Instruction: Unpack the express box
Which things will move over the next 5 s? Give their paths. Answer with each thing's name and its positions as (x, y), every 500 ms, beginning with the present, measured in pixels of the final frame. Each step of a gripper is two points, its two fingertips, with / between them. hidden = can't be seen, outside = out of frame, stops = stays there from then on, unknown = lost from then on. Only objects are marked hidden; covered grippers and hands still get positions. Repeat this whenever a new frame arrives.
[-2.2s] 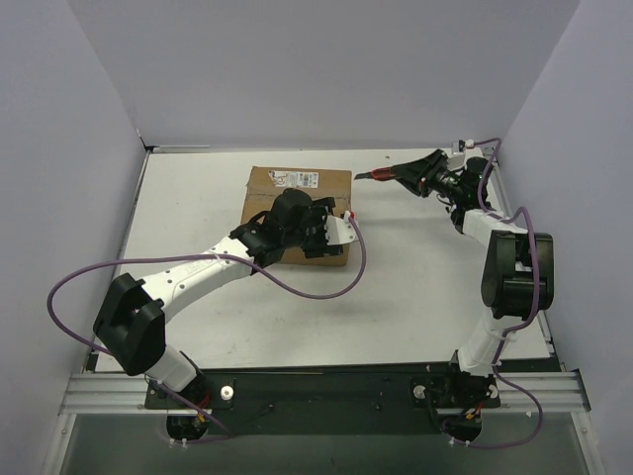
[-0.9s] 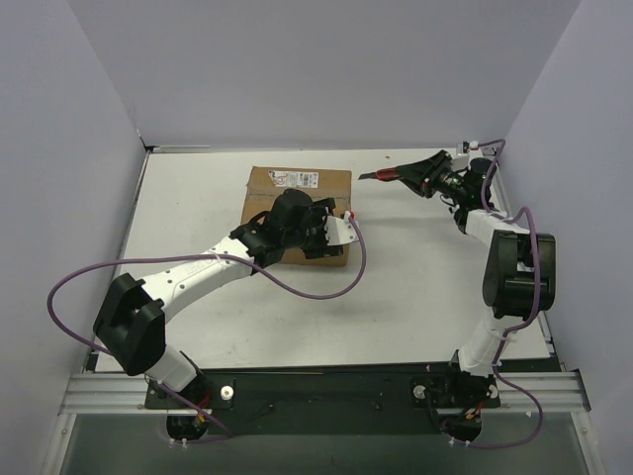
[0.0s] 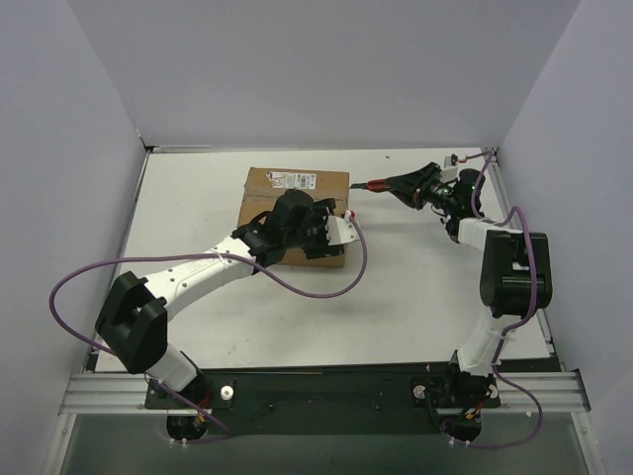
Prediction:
robot's left gripper: (326, 215)/(332, 243) (332, 210)/(339, 238) (337, 207)/(345, 233) (339, 206)/(348, 232) (339, 206)/(348, 232) (340, 207)/(349, 232) (340, 207)/(349, 232) (340, 207)/(349, 231) (343, 205)/(353, 230) stops
robot's right gripper: (385, 184)/(385, 187) (387, 184)/(387, 187) (394, 184)/(395, 187) (388, 186)/(391, 188) (382, 179)/(386, 181) (383, 177)/(387, 178) (386, 171)/(390, 172) (382, 174)/(385, 175) (381, 177)/(385, 178) (382, 181)/(386, 182) (383, 186)/(387, 187)

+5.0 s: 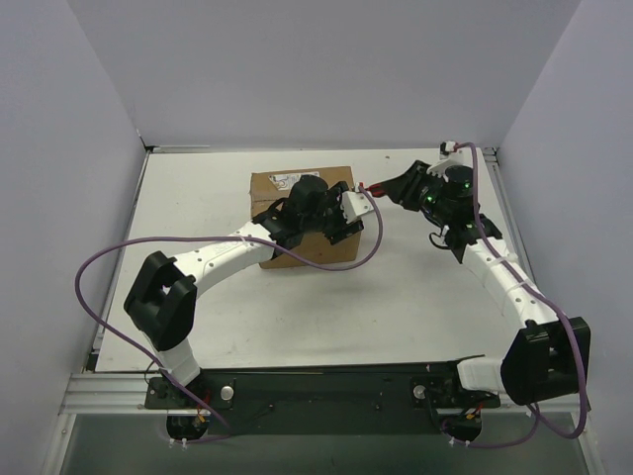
brown cardboard box: (306, 217) (308, 216) (310, 215) (310, 215) (310, 215) (310, 227) (338, 243) (339, 243) (339, 243) (329, 243) (326, 242)
red and black utility knife: (389, 188) (392, 192) (398, 205) (406, 217) (370, 241) (369, 214) hidden (421, 167) (417, 239) (391, 215) (415, 186)
robot's left gripper: (345, 205)/(354, 229) (347, 205)/(356, 228) (349, 205)/(358, 226) (353, 183)/(366, 210) (274, 133)/(274, 133) (275, 192)/(275, 192) (290, 265)/(290, 265) (267, 214)/(267, 214) (259, 203)/(259, 203) (271, 234)/(271, 234) (252, 245)/(261, 260)
robot's right gripper: (383, 187)/(387, 187) (385, 191)/(390, 192) (393, 201)/(397, 202) (403, 213)/(408, 213) (368, 239)/(372, 235) (361, 212)/(365, 208) (321, 176)/(325, 173) (414, 151)/(420, 150) (416, 239)/(422, 238) (389, 215)/(394, 213) (404, 184)/(409, 184)

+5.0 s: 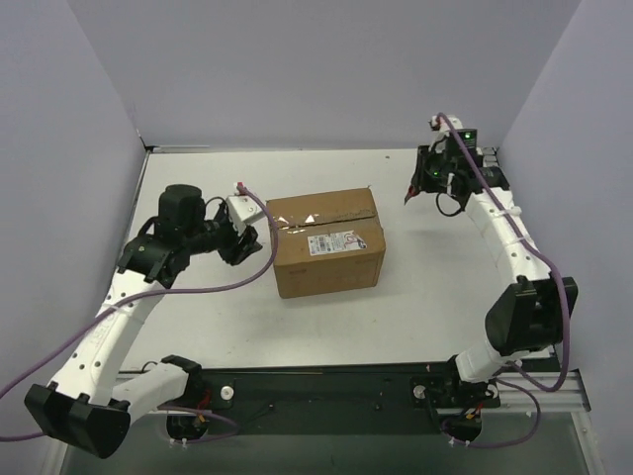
brown cardboard box: (325, 242) (325, 242) (325, 242) (325, 242) (325, 242) (326, 242) (328, 241) (335, 237) (341, 227) (381, 205) (410, 218)
red and black utility knife: (415, 185) (437, 175) (422, 198) (409, 199) (407, 200) (404, 203) (405, 205) (410, 208) (418, 215) (434, 221) (444, 235)
robot's left gripper: (253, 230)/(263, 248) (342, 234)/(344, 260) (359, 238)/(359, 264) (356, 239)/(356, 264) (357, 238)/(357, 262) (357, 236)/(359, 258) (370, 236)/(373, 254) (377, 232)/(381, 246) (377, 229)/(381, 241) (369, 218)/(374, 229) (356, 206)/(362, 219)
robot's right gripper: (413, 180)/(419, 180) (436, 166)/(441, 167) (419, 196)/(424, 197) (404, 195)/(409, 196) (403, 196)/(407, 196) (399, 200)/(404, 201) (401, 201)/(406, 202) (408, 204)/(413, 205) (415, 210)/(420, 211) (426, 215)/(432, 216) (440, 228)/(446, 229)

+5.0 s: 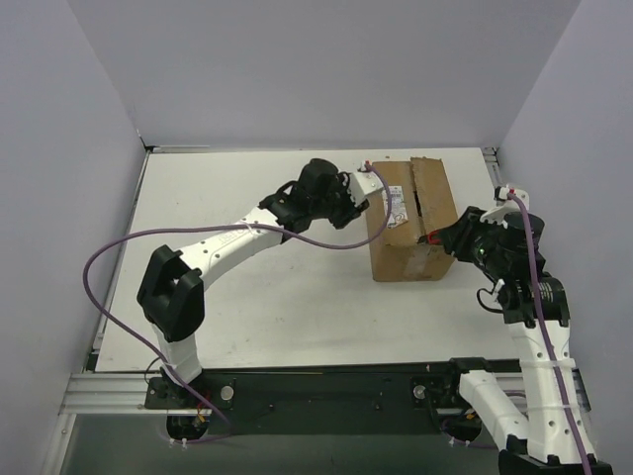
brown cardboard box: (412, 220) (412, 220) (410, 220) (383, 222) (364, 235) (366, 233) (370, 229) (371, 228) stops
red and black utility knife: (445, 237) (473, 215) (460, 183) (385, 144) (376, 158) (455, 185) (460, 221) (459, 217) (457, 207) (454, 209) (455, 214)
robot's left gripper: (353, 202)/(360, 215) (350, 186)/(357, 197) (332, 220)/(337, 229) (301, 230)/(305, 244) (351, 221)/(352, 252) (395, 241)/(390, 269) (409, 223)/(411, 249) (409, 224)/(412, 249) (410, 223)/(413, 249) (411, 223)/(414, 248) (415, 225)/(419, 246)
robot's right gripper: (442, 230)/(448, 230) (478, 208)/(485, 209) (461, 178)/(466, 178) (371, 143)/(375, 142) (396, 127)/(399, 128) (452, 193)/(457, 195) (461, 217)/(466, 219) (456, 208)/(461, 210) (453, 202)/(458, 203) (449, 203)/(455, 204) (450, 210)/(455, 211)

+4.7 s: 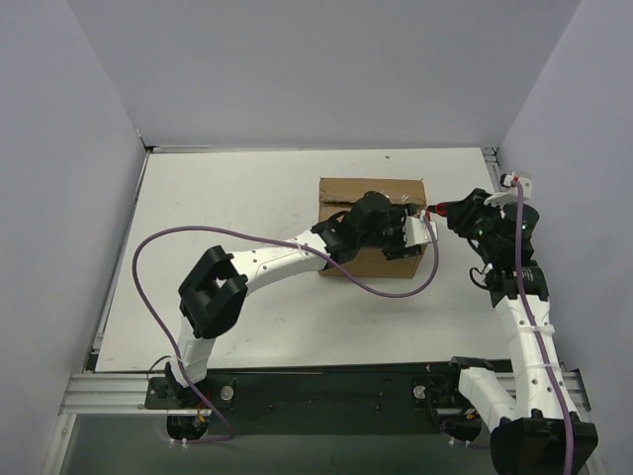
brown cardboard box: (372, 228) (379, 228) (381, 224) (379, 220) (379, 220) (379, 220) (379, 220) (376, 219) (351, 218) (317, 218) (313, 219)
red and black utility knife: (453, 210) (458, 217) (464, 225) (459, 232) (408, 252) (409, 274) (416, 280) (421, 277) stops
robot's left gripper: (412, 223)/(415, 248) (417, 226)/(422, 246) (421, 222)/(427, 240) (400, 211)/(408, 238) (294, 180)/(311, 202) (282, 203)/(297, 226) (279, 207)/(293, 229) (275, 211)/(291, 232) (283, 197)/(299, 212) (264, 191)/(283, 206) (253, 200)/(267, 207)
robot's right gripper: (448, 206)/(453, 207) (452, 214)/(458, 215) (456, 230)/(462, 230) (459, 225)/(465, 225) (405, 249)/(408, 249) (403, 276)/(405, 277) (419, 272)/(431, 281) (443, 248)/(464, 252) (436, 218)/(448, 219) (375, 246)/(386, 241) (328, 203)/(348, 184)

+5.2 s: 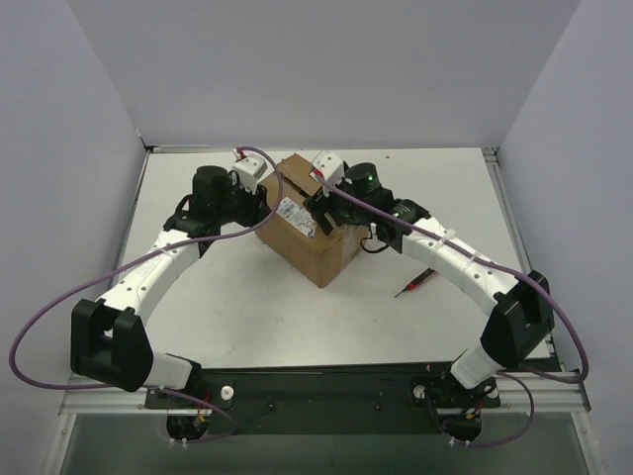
brown cardboard box: (313, 219) (313, 219) (313, 219) (313, 219) (317, 212) (320, 204) (312, 220) (279, 253) stops
robot's left gripper: (257, 205)/(271, 212) (276, 205)/(287, 211) (283, 201)/(293, 207) (284, 201)/(293, 207) (286, 203)/(295, 209) (286, 203)/(295, 209) (279, 202)/(288, 210) (264, 201)/(277, 213) (250, 198)/(272, 213) (255, 212)/(275, 230) (259, 215)/(279, 235)
robot's right gripper: (314, 212)/(332, 192) (320, 197)/(336, 177) (316, 200)/(330, 179) (319, 206)/(332, 184) (342, 174)/(357, 157) (361, 154)/(376, 143) (363, 196)/(375, 191) (365, 251)/(380, 246) (350, 169)/(367, 159) (333, 210)/(352, 206) (348, 207)/(348, 208)

